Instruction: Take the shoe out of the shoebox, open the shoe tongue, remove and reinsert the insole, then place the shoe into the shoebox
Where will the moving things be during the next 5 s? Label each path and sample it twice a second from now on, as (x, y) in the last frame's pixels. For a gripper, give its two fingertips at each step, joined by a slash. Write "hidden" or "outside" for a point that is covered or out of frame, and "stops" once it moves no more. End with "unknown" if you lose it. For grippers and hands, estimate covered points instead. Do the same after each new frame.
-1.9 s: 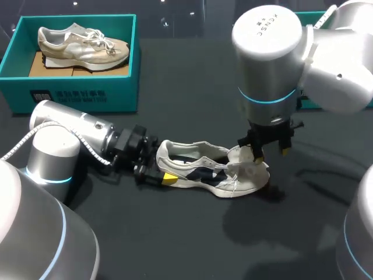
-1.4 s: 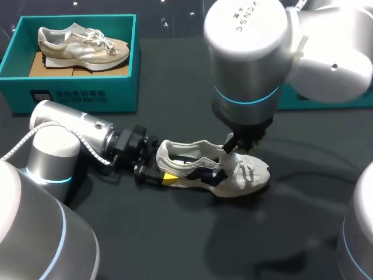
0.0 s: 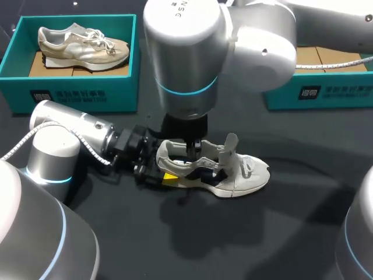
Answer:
robot's right gripper: (193, 154)/(193, 153) (183, 157)/(183, 157) (182, 158)/(182, 158) (189, 162)/(189, 161) (202, 164)/(202, 161) (201, 171)/(202, 160) (203, 174)/(204, 167) (204, 174)/(204, 173) (208, 170)/(208, 169) (214, 166)/(214, 165) (214, 161)/(214, 160)

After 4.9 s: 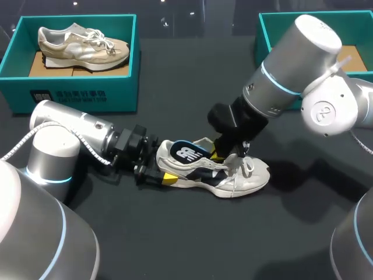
black insole with white logo: (213, 164) (210, 164) (204, 161) (197, 158) (190, 155) (190, 155) (190, 154) (189, 154) (181, 151) (180, 137) (180, 124)
robot's right gripper: (213, 161)/(213, 160) (209, 160)/(209, 159) (197, 158)/(196, 157) (190, 157)/(187, 150) (189, 152)/(187, 142) (184, 157)/(184, 146) (181, 160)/(182, 150) (175, 158)/(176, 153) (165, 154)/(164, 152) (161, 148)/(161, 147) (164, 125)/(164, 123)

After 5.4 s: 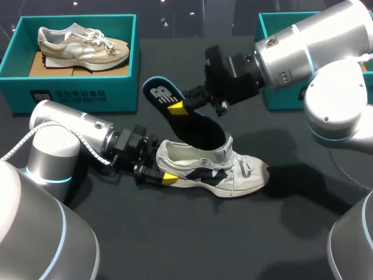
black insole with white logo: (185, 116) (220, 98) (251, 94) (265, 98) (274, 108) (277, 118) (275, 124) (273, 127) stops
robot's left gripper: (184, 158)/(177, 179) (184, 158)/(177, 179) (184, 158)/(177, 179) (184, 158)/(177, 179) (184, 158)/(177, 179) (184, 158)/(177, 179) (184, 158)/(177, 179) (182, 158)/(175, 181) (168, 155)/(162, 179) (165, 157)/(161, 181) (164, 149)/(164, 174)
robot's right gripper: (169, 114)/(169, 113) (208, 98)/(208, 97) (235, 76)/(234, 75) (255, 84)/(255, 83) (262, 97)/(262, 96) (267, 101)/(267, 100) (263, 114)/(263, 113) stops

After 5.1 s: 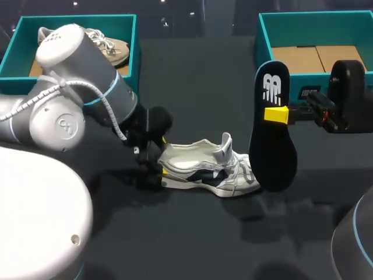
white and navy sneaker: (212, 170) (212, 170) (212, 170) (212, 170) (212, 170) (212, 170) (211, 166) (209, 163) (207, 160) (203, 161) (200, 164)
robot's left gripper: (163, 149)/(164, 174) (170, 143)/(168, 169) (177, 140)/(175, 165) (193, 127)/(189, 154) (203, 138)/(199, 161) (204, 152)/(203, 160) (203, 156)/(203, 157) (202, 148)/(202, 149) (202, 142)/(201, 143) (203, 144)/(202, 144) (199, 146)/(198, 146)

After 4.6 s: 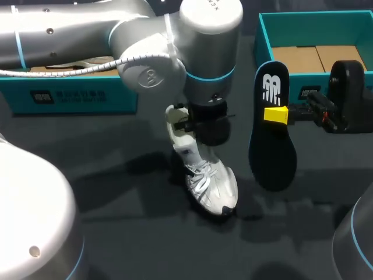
white and navy sneaker: (202, 161) (200, 165) (197, 169) (202, 173) (207, 175) stops
black insole with white logo: (273, 127) (273, 127) (273, 127) (273, 127) (273, 127) (273, 127) (273, 127) (273, 127) (273, 127) (273, 127) (275, 115)
robot's left gripper: (204, 144)/(203, 145) (199, 148)/(198, 148) (201, 156)/(200, 156) (211, 160)/(210, 160) (219, 164)/(218, 164) (237, 153)/(217, 154) (236, 118)/(205, 130) (234, 94)/(209, 112) (230, 83)/(212, 104) (227, 66)/(217, 91) (225, 67)/(215, 92)
robot's right gripper: (263, 115)/(263, 115) (263, 115)/(263, 115) (263, 115)/(263, 115) (263, 115)/(263, 115) (263, 115)/(263, 114) (263, 115)/(263, 114) (263, 115)/(263, 114) (263, 115)/(263, 114) (263, 115)/(263, 114) (263, 115)/(263, 114) (266, 107)/(266, 106)

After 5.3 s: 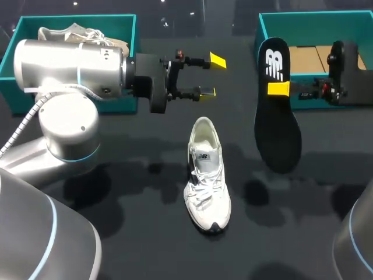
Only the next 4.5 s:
black insole with white logo: (277, 107) (275, 98) (266, 94) (256, 91) (247, 88) (243, 89) (238, 89) (235, 90) (232, 90) (228, 89)
robot's left gripper: (224, 67)/(215, 92) (224, 66)/(214, 91) (220, 67)/(213, 91) (225, 68)/(219, 93) (229, 72)/(226, 92) (230, 77)/(228, 89) (233, 79)/(231, 88) (234, 80)/(233, 85) (235, 83)/(234, 84) (221, 85)/(221, 87)
robot's right gripper: (266, 90)/(266, 90) (262, 82)/(262, 82) (251, 71)/(251, 71) (242, 67)/(243, 68) (234, 66)/(234, 68) (230, 67)/(230, 68) (228, 67)/(228, 69) (225, 69)/(225, 70) (224, 69)/(224, 72) (237, 63)/(236, 86)

